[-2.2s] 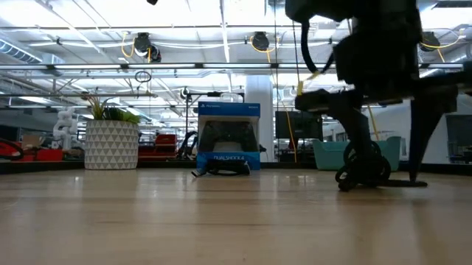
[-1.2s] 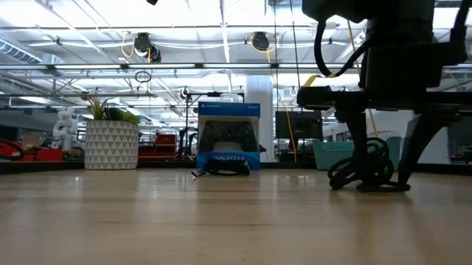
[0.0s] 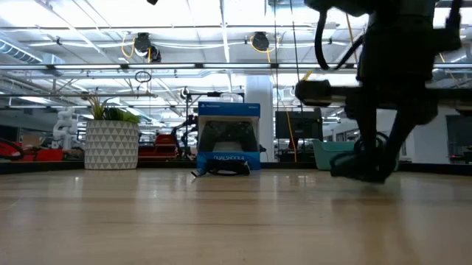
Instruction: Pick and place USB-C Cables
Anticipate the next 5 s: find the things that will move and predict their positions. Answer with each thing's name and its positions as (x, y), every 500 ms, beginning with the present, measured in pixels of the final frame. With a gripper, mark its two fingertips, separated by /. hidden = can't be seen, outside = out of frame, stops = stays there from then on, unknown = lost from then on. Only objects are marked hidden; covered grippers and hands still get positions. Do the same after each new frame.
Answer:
large black coiled cable: (363, 160) (375, 100) (399, 76) (398, 82) (379, 90) (361, 99) (355, 115) (355, 131) (355, 132) (354, 142) (353, 151)
robot's right gripper: (382, 165)/(379, 165) (375, 91)/(373, 91) (402, 74)/(401, 75) (381, 84)/(380, 84) (357, 89)/(357, 90) (342, 101)/(342, 101) (339, 117)/(339, 117) (340, 133)/(340, 133) (340, 133)/(340, 133) (342, 142)/(343, 142) (341, 147)/(342, 145)

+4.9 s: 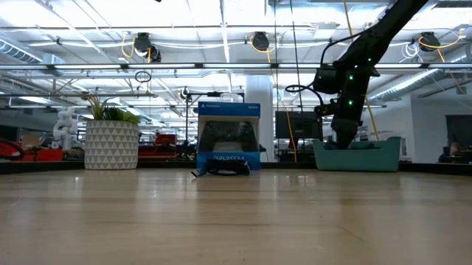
small black coiled cable: (223, 168) (223, 168) (223, 168) (223, 168) (223, 168) (223, 168) (223, 168) (223, 168) (223, 168) (225, 163) (238, 138)
robot's left gripper: outside outside outside (226, 6)/(226, 5) (242, 61)/(242, 59) (243, 116)/(246, 117) (240, 149)/(242, 151) (251, 132)/(252, 134) (245, 164)/(246, 168) (245, 164)/(245, 165) (255, 134)/(255, 135)
robot's right gripper: (342, 147)/(342, 146) (342, 146)/(344, 144) (336, 125)/(339, 122) (334, 101)/(335, 101) (341, 90)/(340, 91) (340, 89)/(339, 90) (336, 87)/(335, 88) (336, 87)/(335, 87) (335, 86)/(334, 87) (335, 86)/(334, 87) (329, 82)/(329, 83)

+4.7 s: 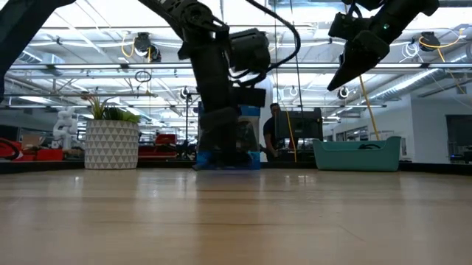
small black coiled cable: (226, 160) (246, 124) (262, 90) (264, 44) (268, 36) (265, 38) (268, 37) stops
robot's left gripper: (246, 155)/(246, 156) (264, 120)/(264, 120) (276, 87)/(276, 87) (278, 43)/(277, 43) (282, 36)/(282, 36) (280, 36)/(280, 35) (279, 36)/(279, 35) (284, 32)/(284, 31) (287, 28)/(286, 25) outside (231, 21)/(231, 20)
robot's right gripper: (332, 84)/(331, 85) (329, 82)/(329, 83) (322, 76)/(320, 77) (312, 52)/(307, 54) (319, 33)/(311, 28) (302, 30)/(295, 17) (303, 36)/(295, 22) (301, 37)/(294, 24) (297, 30)/(295, 26) stops

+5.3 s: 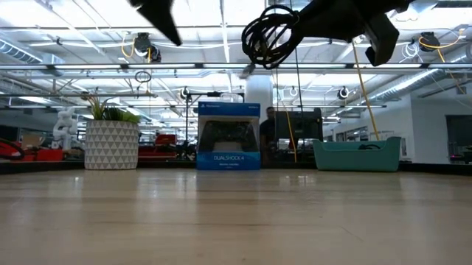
small black coiled cable: (271, 37) (273, 33) (275, 29) (292, 25) (319, 36) (329, 74) (339, 111) (346, 132) (357, 145) (365, 151) (365, 151)
robot's left gripper: (193, 47)/(193, 47) (169, 17)/(168, 15) (167, 20)/(166, 18) (168, 19)/(167, 17) (170, 14)/(169, 11) stops
robot's right gripper: (297, 33)/(295, 29) (298, 24)/(297, 21) (295, 25)/(294, 22) (309, 16)/(310, 15) (328, 27)/(329, 24) (331, 64)/(332, 63) (341, 99)/(342, 98) (347, 118)/(348, 117) (353, 127)/(355, 124) (359, 123)/(363, 120) (334, 89)/(336, 89)

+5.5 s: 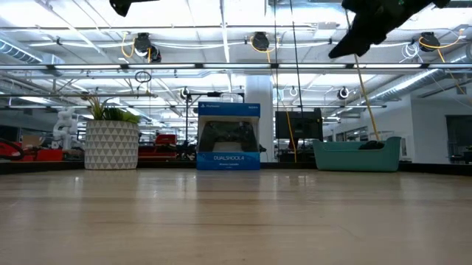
robot's left gripper: (175, 2)/outside outside outside (191, 4)/(191, 1) (206, 14)/(206, 13) (184, 39)/(184, 39) (157, 55)/(157, 55) (147, 55)/(146, 54) stops
robot's right gripper: (332, 53)/(332, 53) (340, 31)/(340, 31) (339, 20)/(339, 20) (338, 37)/(338, 37) (351, 52)/(351, 52) (359, 61)/(359, 61) (363, 64)/(362, 64) (368, 57)/(368, 57) (375, 51)/(375, 51) (379, 51)/(379, 51) (375, 66)/(374, 66)

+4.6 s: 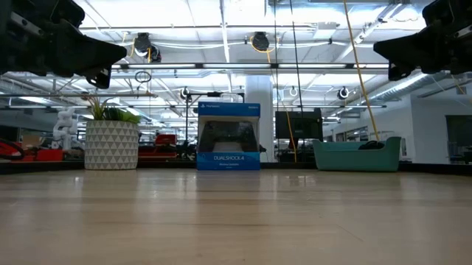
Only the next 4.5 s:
robot's left gripper: (145, 54)/(145, 53) (145, 53)/(145, 53) (147, 55)/(146, 55) (154, 67)/(154, 66) (147, 58)/(146, 57) (134, 61)/(134, 61) (127, 54)/(126, 54) (124, 62)/(124, 62) stops
robot's right gripper: (378, 54)/(378, 54) (375, 67)/(375, 67) stops

